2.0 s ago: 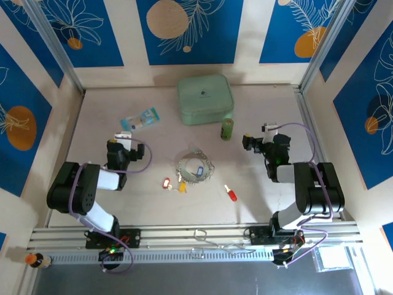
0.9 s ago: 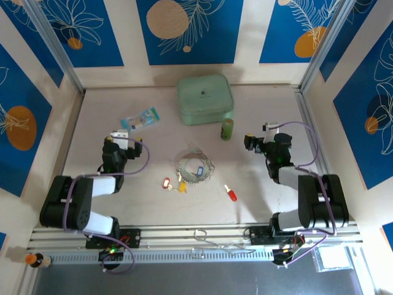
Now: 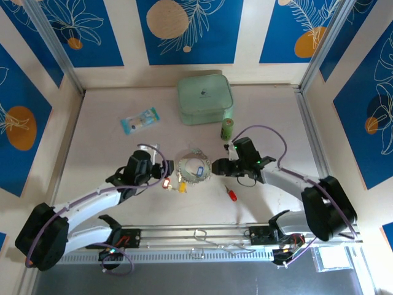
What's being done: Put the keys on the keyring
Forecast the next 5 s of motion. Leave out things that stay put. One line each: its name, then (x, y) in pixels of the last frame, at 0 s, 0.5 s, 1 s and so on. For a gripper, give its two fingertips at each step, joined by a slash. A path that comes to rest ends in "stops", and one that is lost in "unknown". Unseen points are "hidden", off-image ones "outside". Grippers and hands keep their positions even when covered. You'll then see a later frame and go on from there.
large metal keyring with tagged keys: (195, 168) (195, 168) (195, 168) (195, 169) (195, 172) (203, 180) (201, 180) (196, 181) (196, 176) (188, 169) (184, 170)
robot's left gripper: (154, 160)/(170, 162) (153, 164)/(169, 165) (152, 163)/(168, 163) (155, 160)/(171, 161) (173, 148)/(180, 154) (191, 157)/(193, 164) (196, 166)/(196, 171) (197, 169)/(197, 169) (191, 155)/(191, 155) (186, 157)/(186, 157) (186, 163)/(186, 163)
robot's right gripper: (214, 169)/(222, 169) (210, 173)/(216, 173) (211, 172)/(214, 172) (212, 171)/(212, 171) (207, 162)/(207, 162) (203, 163)/(203, 163) (200, 165)/(200, 165) (198, 167)/(198, 167) (202, 168)/(204, 160) (185, 178)/(187, 174) (187, 165)/(190, 160)

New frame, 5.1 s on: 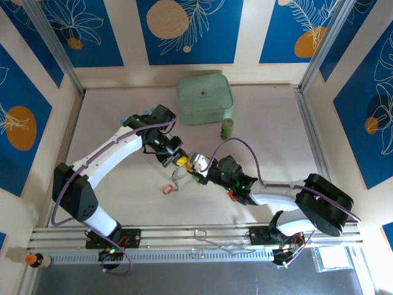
large metal keyring with tagged keys: (184, 170) (185, 172) (184, 173) (183, 173) (186, 175) (190, 178) (192, 180) stops
robot's left gripper: (186, 163)/(186, 163) (186, 164)/(186, 164) (186, 166)/(186, 166) (182, 167)/(189, 157) (166, 128)/(175, 131) (184, 159)/(184, 172) (192, 170)/(189, 184) (192, 173)/(190, 183) (191, 163)/(191, 177) (192, 175)/(192, 181) (190, 181)/(189, 188)
robot's right gripper: (188, 164)/(190, 159) (186, 163)/(188, 160) (185, 164)/(187, 161) (186, 163)/(186, 163) (192, 165)/(192, 164) (200, 167)/(201, 167) stops

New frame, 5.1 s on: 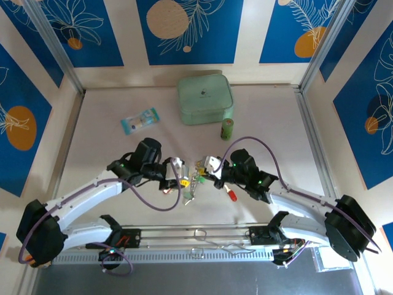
robot's left gripper: (189, 176)/(189, 182) (192, 171)/(192, 177) (193, 171)/(193, 176) (194, 173)/(194, 173) (195, 173)/(195, 173) (196, 174)/(196, 174) (196, 174)/(196, 174) (196, 175)/(196, 175) (195, 170)/(195, 170) stops
robot's right gripper: (200, 170)/(200, 170) (199, 172)/(199, 171) (197, 172)/(198, 172) (198, 175)/(199, 166) (205, 176)/(207, 170) (201, 174)/(203, 169) (199, 172)/(199, 172) (198, 174)/(198, 174) (222, 158)/(228, 157) (228, 186)/(237, 186) (228, 190)/(236, 192)

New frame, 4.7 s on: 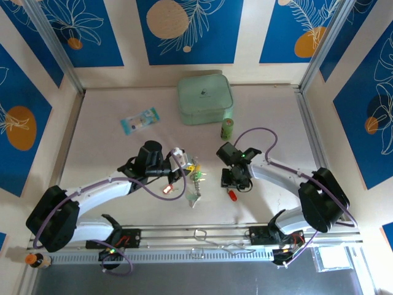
key with solid red tag: (231, 194) (231, 194) (231, 194) (231, 194) (228, 191) (216, 182) (209, 176) (204, 174) stops
robot's right gripper: (227, 185)/(236, 186) (228, 191)/(235, 193) (228, 188)/(233, 191) (230, 190)/(232, 191) (231, 191)/(231, 191) (220, 174)/(221, 174) (210, 169)/(210, 169) (205, 172)/(205, 172) (203, 171)/(203, 171) stops

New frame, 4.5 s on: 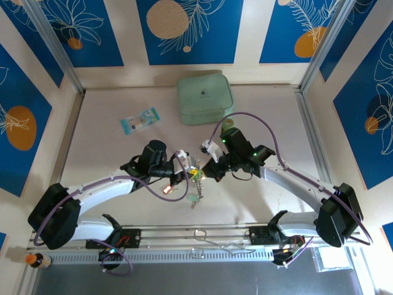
robot's right gripper: (203, 171)/(203, 170) (202, 168)/(202, 168) (201, 166)/(201, 166) (201, 167)/(201, 167) (202, 168)/(202, 168) (204, 167)/(212, 166) (206, 173)/(209, 166) (204, 175)/(206, 168) (205, 174)/(207, 168) (202, 174)/(203, 171) (203, 174)/(203, 174)

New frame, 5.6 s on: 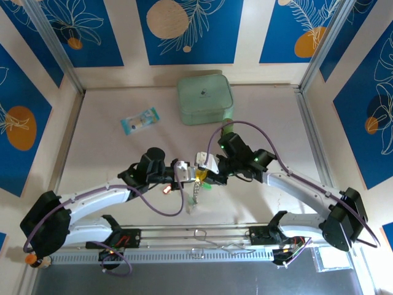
robot's right gripper: (202, 178)/(202, 174) (206, 180)/(211, 171) (204, 176)/(206, 172) (204, 175)/(204, 175) (202, 178)/(205, 172) (201, 177)/(203, 172) (202, 174)/(202, 174) (204, 179)/(204, 179) (203, 179)/(203, 179) (207, 183)/(211, 175) (207, 181)/(209, 176)

